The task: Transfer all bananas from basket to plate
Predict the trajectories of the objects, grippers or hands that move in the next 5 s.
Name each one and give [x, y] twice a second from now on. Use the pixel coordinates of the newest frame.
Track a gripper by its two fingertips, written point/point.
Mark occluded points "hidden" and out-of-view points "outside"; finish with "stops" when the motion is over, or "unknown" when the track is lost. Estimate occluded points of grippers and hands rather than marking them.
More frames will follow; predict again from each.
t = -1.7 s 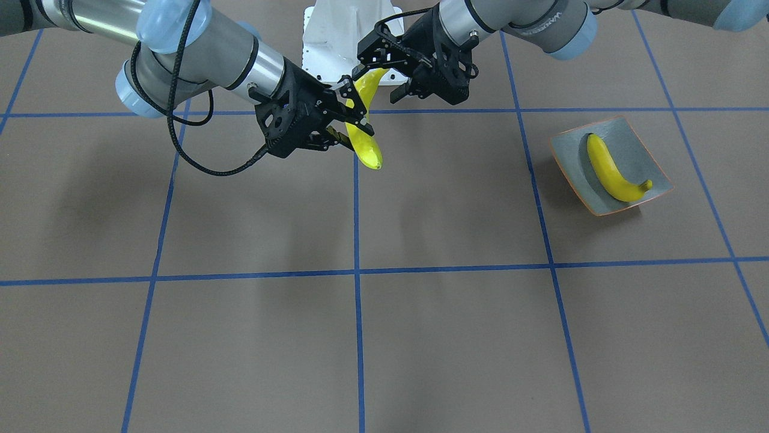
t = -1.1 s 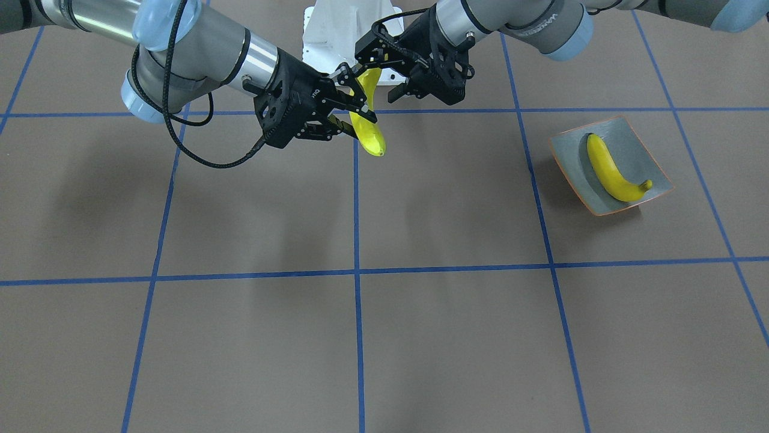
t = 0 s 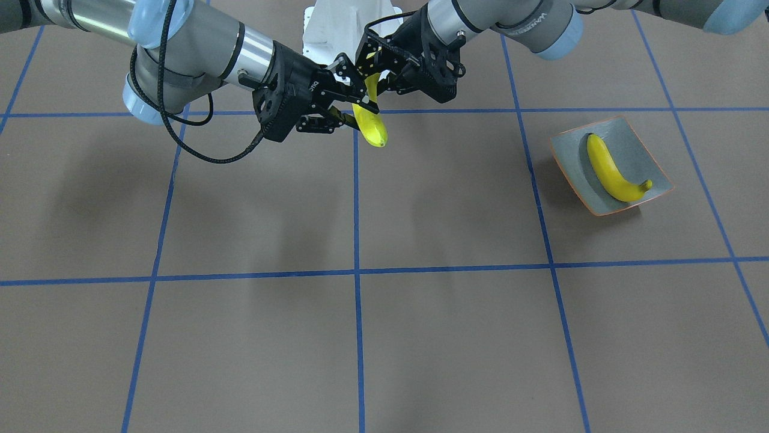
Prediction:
yellow banana: [369, 112] [417, 119] [465, 126] [512, 133] [553, 144] [594, 155] [602, 156] [596, 156] [595, 160] stops
robot's left gripper: [372, 95]/[352, 82] [371, 94]/[355, 85] [406, 105]/[390, 99] [507, 125]/[494, 126] [561, 145]/[552, 152] [588, 151]/[576, 156] [593, 147]/[579, 150] [590, 146]/[575, 149] [593, 147]/[575, 149] [610, 144]/[576, 149] [619, 138]/[583, 140]
robot's right gripper: [376, 112]/[364, 127] [377, 107]/[357, 130] [341, 105]/[313, 141] [292, 139]/[263, 167] [277, 154]/[248, 179] [273, 159]/[244, 183] [272, 161]/[243, 184] [272, 162]/[243, 186] [272, 162]/[243, 186] [270, 162]/[241, 185] [213, 166]/[184, 186]

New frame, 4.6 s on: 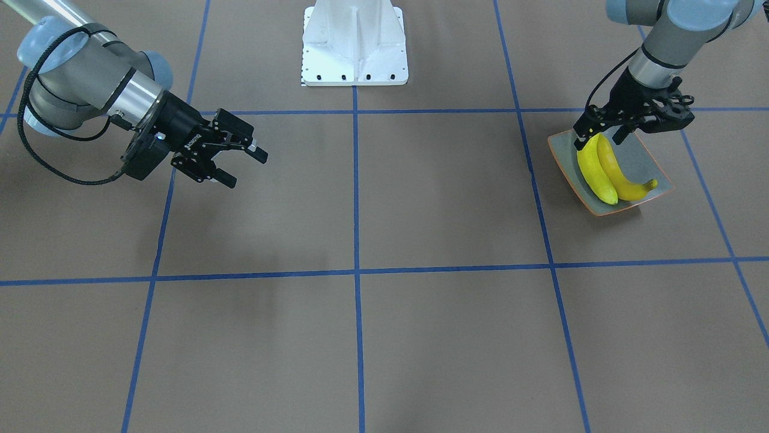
robot's left gripper: [614, 143]/[578, 148] [619, 135]/[583, 136] stops
robot's right gripper: [264, 162]/[236, 184] [181, 168]/[151, 187] [57, 179]/[22, 195] outside outside outside outside outside outside outside outside

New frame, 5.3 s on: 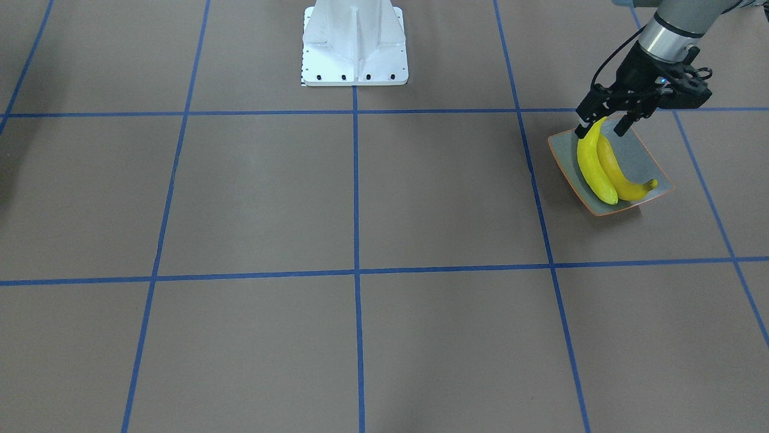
dark-tipped yellow banana: hidden hidden hidden hidden hidden hidden hidden hidden hidden [7, 247] [60, 238]
robot's left gripper: [616, 135]/[580, 136] [616, 134]/[580, 135] [617, 134]/[581, 135] [617, 134]/[581, 135] [617, 134]/[580, 135] [615, 134]/[579, 135] [615, 134]/[579, 135] [611, 133]/[576, 134] [589, 140]/[556, 141] [542, 151]/[511, 154] [481, 150]/[451, 155]
robot's right gripper: outside outside outside outside outside outside outside outside outside outside [36, 183]/[19, 186]

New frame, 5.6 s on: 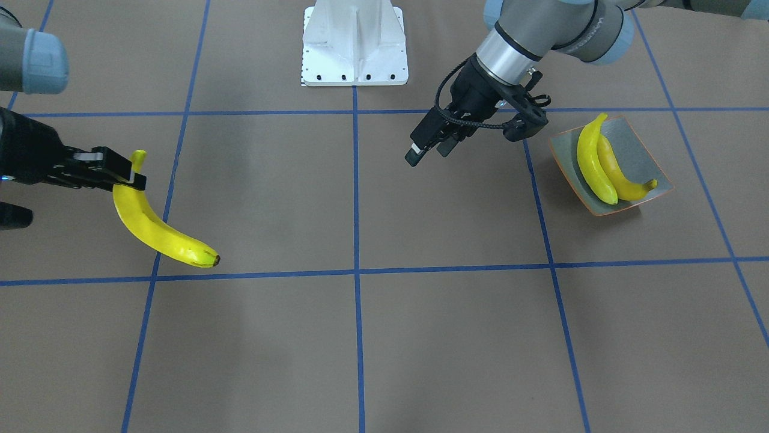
dark-tipped yellow banana: [153, 224] [237, 226] [275, 206] [307, 182] [320, 172] [323, 170] [326, 166] [330, 161] [335, 156] [337, 153] [359, 149]
robot's left gripper: [436, 157]/[406, 165] [411, 154]/[382, 164] [383, 144]/[356, 154] [369, 158]/[342, 167] [362, 168]/[335, 178] [355, 163]/[328, 171] [351, 161]/[323, 168] [349, 161]/[321, 168] [345, 160]/[318, 166] [337, 164]/[320, 168] [336, 164]/[322, 167]
robot's right gripper: [169, 186]/[149, 189] [241, 186]/[223, 186] [282, 172]/[265, 171] [313, 143]/[297, 144] [321, 130]/[306, 130] [324, 130]/[311, 130] [329, 127]/[316, 127] [332, 122]/[320, 122] [337, 117]/[324, 118] [338, 115]/[325, 115] [334, 108]/[314, 110]

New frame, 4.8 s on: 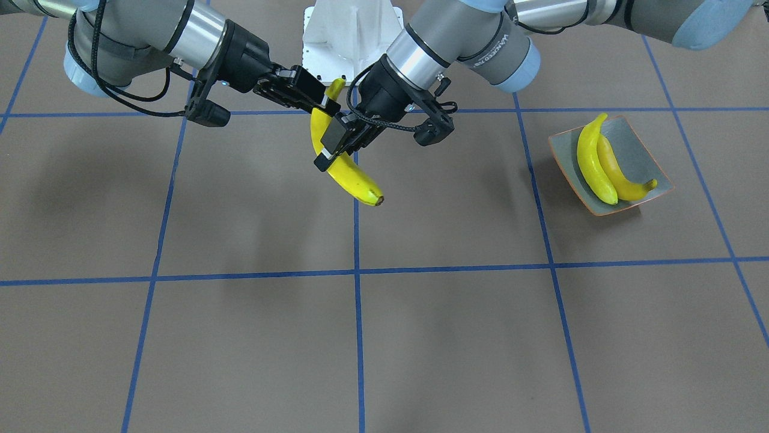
dark-tipped yellow banana: [338, 152] [386, 146] [453, 136] [559, 120] [648, 128] [656, 137] [664, 146] [667, 153] [653, 152] [639, 151] [627, 151]
robot's left gripper: [335, 164]/[320, 167] [352, 166]/[339, 169] [450, 146]/[439, 146] [556, 133]/[542, 132] [655, 141]/[640, 140] [679, 154]/[664, 154] [678, 160]/[663, 161] [660, 160]/[646, 161] [639, 160]/[624, 161] [636, 160]/[621, 161] [636, 159]/[616, 160]
robot's right gripper: [337, 113]/[323, 114] [311, 100]/[285, 105] [253, 130]/[228, 136] [215, 163]/[188, 169] [177, 178]/[148, 183] [144, 183]/[113, 189] [140, 182]/[108, 189] stops

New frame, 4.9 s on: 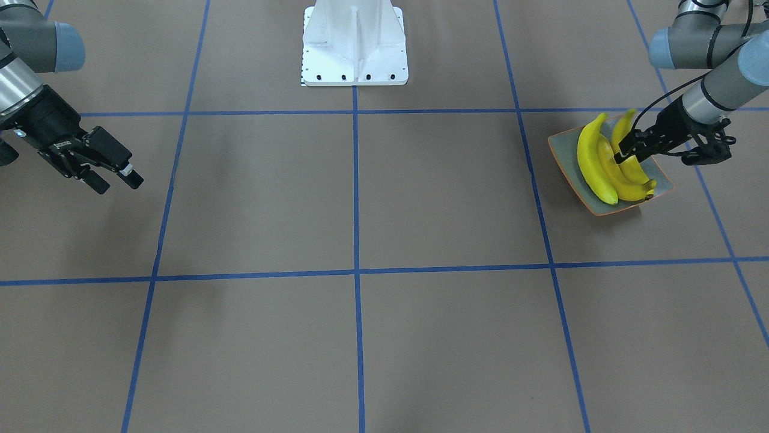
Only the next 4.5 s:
robot's left gripper: [634, 160]/[617, 161] [642, 157]/[611, 158] [639, 147]/[606, 143] [642, 145]/[608, 139] stops
robot's right gripper: [139, 186]/[107, 191] [139, 186]/[107, 191] [113, 187]/[80, 192] [14, 188]/outside outside outside outside outside outside outside

